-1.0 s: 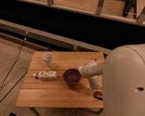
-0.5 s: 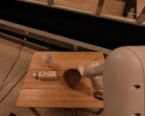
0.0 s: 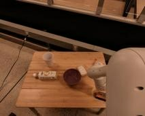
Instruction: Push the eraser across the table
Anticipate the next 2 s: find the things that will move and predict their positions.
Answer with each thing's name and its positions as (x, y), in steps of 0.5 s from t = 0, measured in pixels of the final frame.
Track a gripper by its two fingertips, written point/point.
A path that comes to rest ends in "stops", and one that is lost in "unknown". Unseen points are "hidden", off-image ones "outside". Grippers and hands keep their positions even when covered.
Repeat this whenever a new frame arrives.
robot's right gripper: (98, 96)/(114, 96) (102, 97)/(118, 97) (106, 99)/(123, 99) (106, 97)/(124, 97) (104, 87)/(122, 87)

